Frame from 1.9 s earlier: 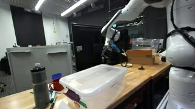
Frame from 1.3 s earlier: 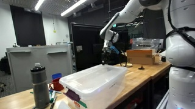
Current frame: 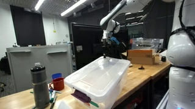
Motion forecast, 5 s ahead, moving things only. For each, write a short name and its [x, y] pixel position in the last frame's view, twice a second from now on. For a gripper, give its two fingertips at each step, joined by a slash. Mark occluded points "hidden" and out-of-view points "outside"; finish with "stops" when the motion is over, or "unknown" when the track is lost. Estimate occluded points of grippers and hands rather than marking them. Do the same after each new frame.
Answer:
robot gripper: [105, 58]/[106, 58] [105, 56]/[106, 57] [105, 55]/[107, 56] [106, 54]/[107, 55] [108, 53]/[109, 53] [110, 52]/[111, 52] [112, 52]/[113, 52] [113, 55]/[115, 55] [112, 57]/[116, 58] [112, 60]/[117, 61] [111, 62]/[117, 63]

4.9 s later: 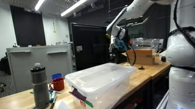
clear plastic lid: [101, 77] [100, 77] [98, 79] [96, 82] [93, 84] [89, 87] [87, 89] stops
robot gripper: [111, 61]/[117, 63] [111, 62]/[116, 64] [112, 63]/[115, 64] [112, 65]/[114, 65] [112, 67]/[113, 67] [112, 70]/[113, 69] [113, 69]/[114, 68] [111, 65]/[113, 65] [108, 64]/[110, 64] [105, 62]/[107, 62] [103, 61]/[107, 61]

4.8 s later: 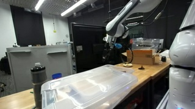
clear plastic lid: [88, 89] [88, 89] [88, 89] [88, 89] [88, 89] [88, 89] [88, 89] [88, 89] [88, 89] [87, 90] [83, 94]
robot gripper: [104, 61]/[106, 61] [103, 60]/[108, 61] [106, 58]/[112, 60] [107, 57]/[113, 59] [107, 57]/[113, 59] [106, 57]/[112, 60] [107, 60]/[112, 61] [108, 63]/[112, 62] [107, 66]/[109, 64] [107, 66]/[108, 64] [105, 69]/[106, 67]

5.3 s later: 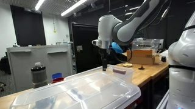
clear plastic bin: [100, 88] [100, 88] [100, 88] [100, 88] [100, 88] [100, 88] [100, 88] [99, 88] [98, 88] [92, 85] [90, 82]
clear plastic lid: [81, 96] [83, 95] [86, 97] hidden hidden hidden hidden hidden hidden hidden hidden
robot gripper: [104, 71]/[105, 68] [104, 67]/[105, 66] [105, 62]/[107, 60] [108, 62]/[110, 61] [111, 63]/[114, 62] [112, 64]/[115, 62] [111, 66]/[114, 65] [110, 67]/[113, 66] [109, 67]/[111, 67] [106, 65]/[108, 65] [105, 63]/[107, 63]

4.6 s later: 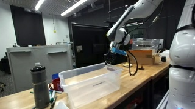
clear plastic bin: [91, 84] [90, 81] stops
robot gripper: [106, 65]/[107, 65] [105, 63]/[107, 63] [106, 59]/[111, 61] [107, 59]/[113, 61] [108, 59]/[115, 60] [109, 60]/[116, 60] [107, 64]/[113, 61] [104, 71]/[108, 65] [101, 80]/[104, 72] [100, 82]/[102, 74] [99, 82]/[101, 75]

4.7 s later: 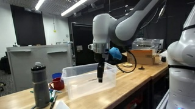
robot gripper: [100, 82]/[102, 74] [98, 83]/[100, 75] [96, 83]/[99, 76] [92, 80]/[95, 72] [89, 76]/[92, 69] [89, 76]/[92, 69] [89, 77]/[92, 69] [86, 73]/[89, 65] [78, 62]/[85, 56] [71, 57]/[78, 50] [63, 56]/[71, 46]

